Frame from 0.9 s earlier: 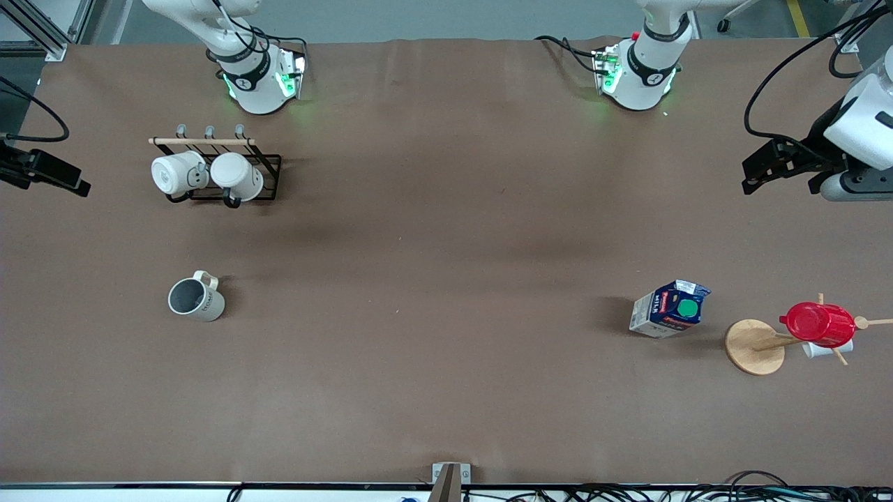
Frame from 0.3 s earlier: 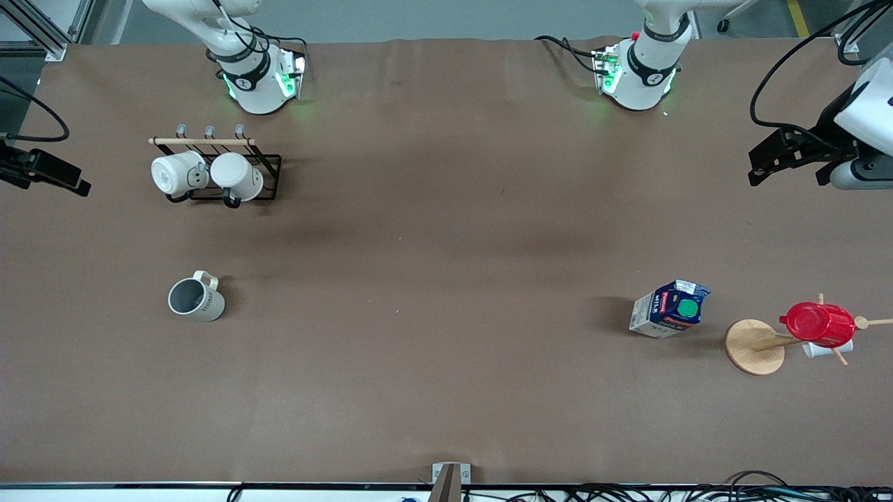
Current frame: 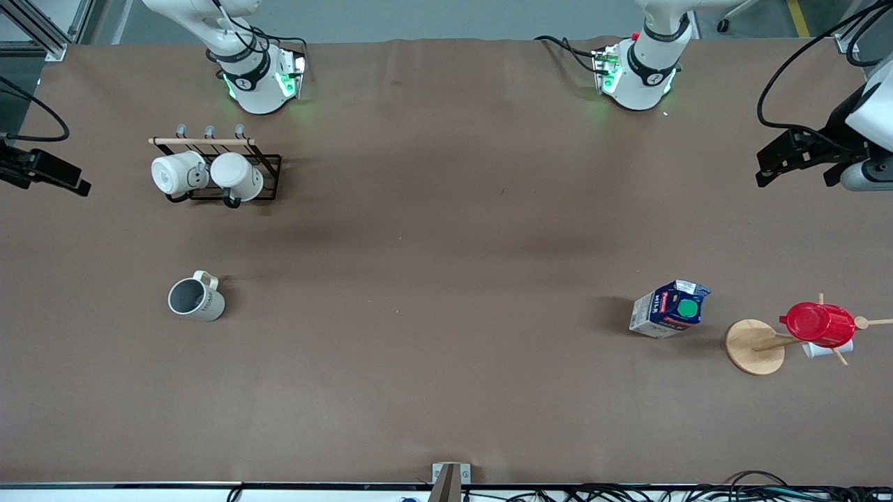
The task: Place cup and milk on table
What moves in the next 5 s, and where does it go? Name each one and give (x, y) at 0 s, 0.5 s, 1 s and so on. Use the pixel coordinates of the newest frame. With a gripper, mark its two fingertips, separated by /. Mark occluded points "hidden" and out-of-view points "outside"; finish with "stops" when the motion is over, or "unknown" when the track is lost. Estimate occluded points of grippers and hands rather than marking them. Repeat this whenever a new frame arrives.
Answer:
gray mug: (197, 297) (197, 297) (197, 297) (197, 297) (197, 297) (201, 294) (238, 283) (314, 273) (371, 274) (395, 274) (413, 274)
robot's left gripper: (760, 182)/(822, 182) (758, 185)/(820, 185) (757, 188)/(819, 187) (757, 196)/(819, 195) (752, 211)/(811, 211) (737, 240)/(793, 240) (703, 283)/(752, 284) (667, 307)/(713, 311) (661, 305)/(706, 313) (662, 299)/(698, 307) (664, 296)/(680, 299)
robot's right gripper: (32, 183)/(86, 190) (32, 186)/(85, 192) (87, 254)/(135, 252) (135, 292)/(177, 287) (160, 300)/(196, 294) (180, 298)/(187, 297) (205, 285)/(207, 284) (302, 271)/(304, 272) (366, 271)/(368, 271) (390, 275)/(392, 276) (397, 271)/(399, 271)

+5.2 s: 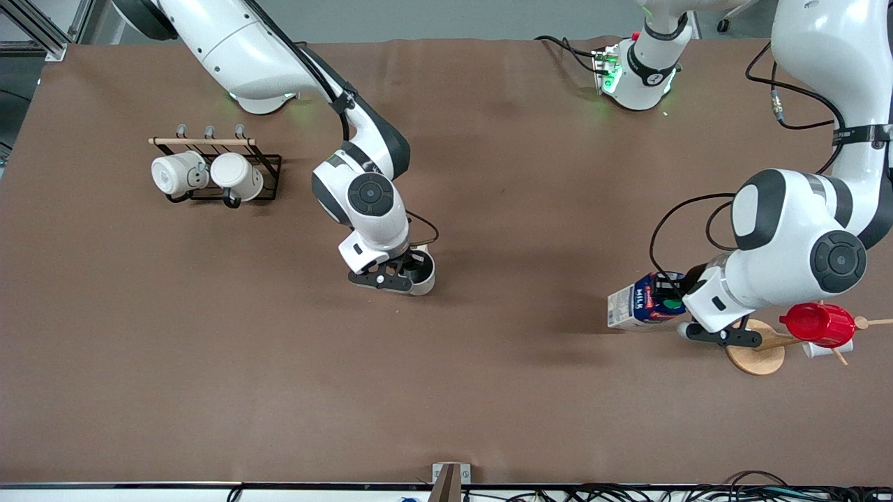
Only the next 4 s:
blue and white milk carton: (647, 300) (592, 288) (527, 286) (500, 283) (474, 279) (458, 276) stops
robot's left gripper: (654, 295)/(669, 297) (597, 285)/(611, 284) (528, 279)/(542, 276) (483, 277)/(497, 273) (463, 271)/(477, 268) (454, 264)/(470, 262) (442, 267)/(483, 262) (527, 281)/(577, 269) (678, 240)/(739, 230)
robot's right gripper: (399, 269)/(401, 270) (397, 273)/(405, 274) (336, 270)/(374, 282) (171, 249)/(218, 267) (49, 204)/(102, 212) (56, 194)/(109, 199) (43, 181)/(98, 186) (37, 180)/(92, 185) (30, 168)/(86, 174)

